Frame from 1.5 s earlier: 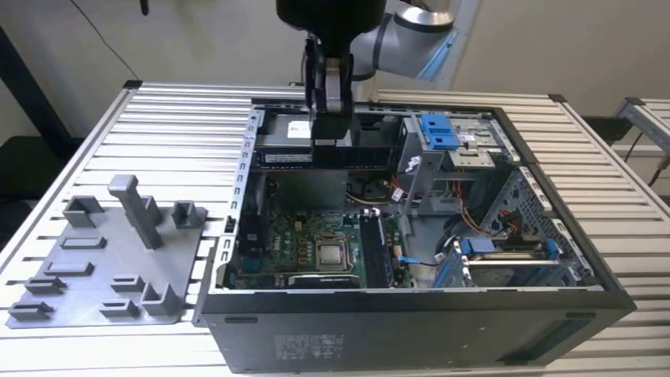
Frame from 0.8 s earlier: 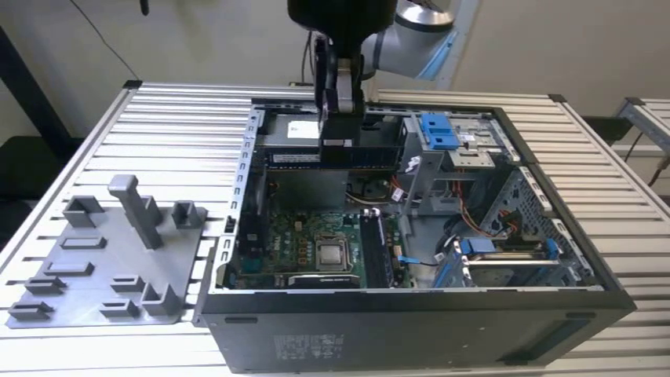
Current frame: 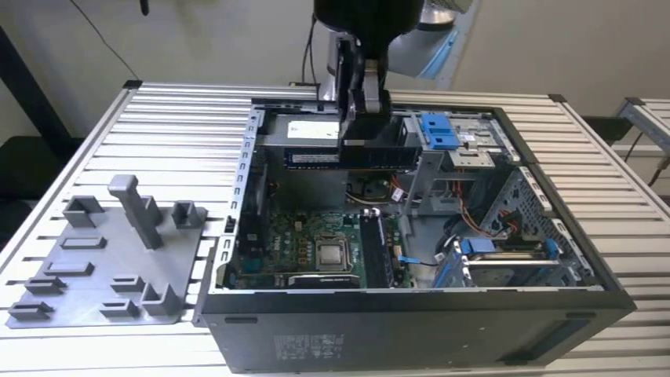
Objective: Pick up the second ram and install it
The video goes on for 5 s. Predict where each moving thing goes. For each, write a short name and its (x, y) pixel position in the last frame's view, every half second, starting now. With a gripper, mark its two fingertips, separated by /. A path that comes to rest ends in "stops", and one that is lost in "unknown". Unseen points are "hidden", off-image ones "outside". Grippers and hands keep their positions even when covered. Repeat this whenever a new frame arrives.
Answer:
blue RAM stick: (352, 158) (373, 159) (395, 159) (405, 159) (415, 159) (425, 159) (424, 158) (424, 157) (423, 155) (422, 151) (418, 143)
gripper: (343, 156)/(344, 159) (366, 156)/(366, 159) (387, 156)/(388, 159) (396, 156)/(397, 159) (403, 156)/(404, 159) (419, 156)/(420, 159) (421, 156)/(422, 159) (421, 156)/(422, 159) (420, 155)/(421, 157) (418, 149)/(419, 152) (415, 141)/(416, 144)

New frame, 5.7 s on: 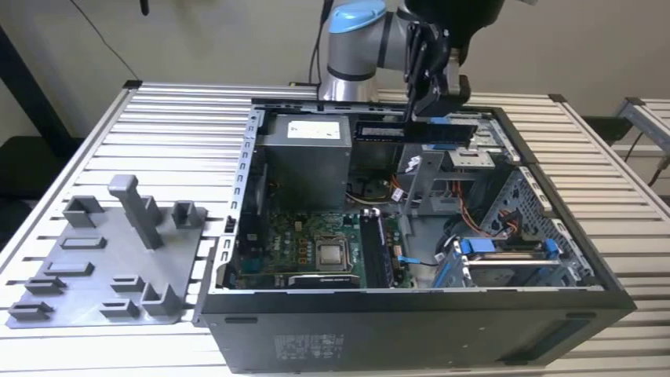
blue RAM stick: (415, 133) (412, 126) (409, 119) (407, 113) (405, 109) stops
gripper: (411, 131)/(412, 133) (409, 124)/(409, 126) (406, 117)/(407, 119) (403, 110)/(404, 113) (401, 106)/(402, 108) stops

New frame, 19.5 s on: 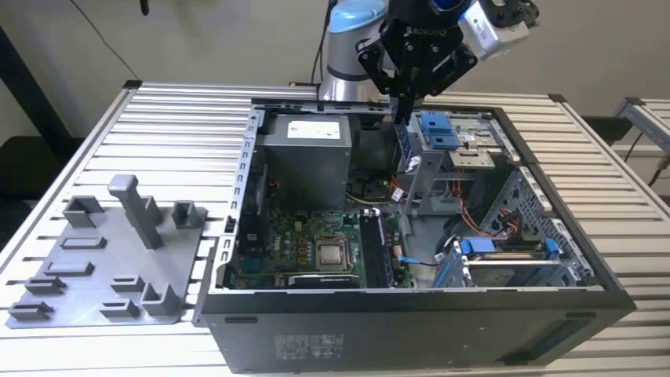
blue RAM stick: (402, 125) (402, 126) (401, 128) (401, 130) (401, 132) (401, 136) (402, 141) (402, 145) (401, 148) (401, 151) (401, 154)
gripper: (401, 119)/(398, 119) (401, 119)/(398, 119) (401, 119)/(398, 119) (401, 122)/(397, 122) (401, 126)/(398, 126) (401, 130)/(398, 130) (402, 135)/(399, 135) (402, 139)/(398, 139) (401, 142)/(398, 142) (401, 145)/(398, 145) (401, 150)/(398, 150)

